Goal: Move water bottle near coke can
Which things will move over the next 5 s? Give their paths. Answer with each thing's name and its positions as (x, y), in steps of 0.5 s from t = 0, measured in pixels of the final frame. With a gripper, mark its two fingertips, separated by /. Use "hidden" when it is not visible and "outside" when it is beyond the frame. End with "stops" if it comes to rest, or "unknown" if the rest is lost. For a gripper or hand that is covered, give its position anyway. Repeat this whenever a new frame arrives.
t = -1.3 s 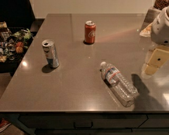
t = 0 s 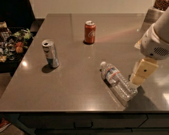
clear plastic water bottle: (119, 81) (119, 81) (119, 81) (115, 77) (111, 73) (104, 62) (96, 48) (94, 39) (95, 35) (97, 40) (97, 43)
robot gripper: (133, 86)/(135, 46) (125, 91)/(131, 57) (122, 92)/(126, 67) (121, 89)/(124, 73) (119, 84)/(122, 72) (113, 72)/(115, 61) (105, 56)/(107, 47) (101, 46)/(103, 38) (102, 42)/(103, 35) (103, 47)/(105, 39) (104, 49)/(105, 41)

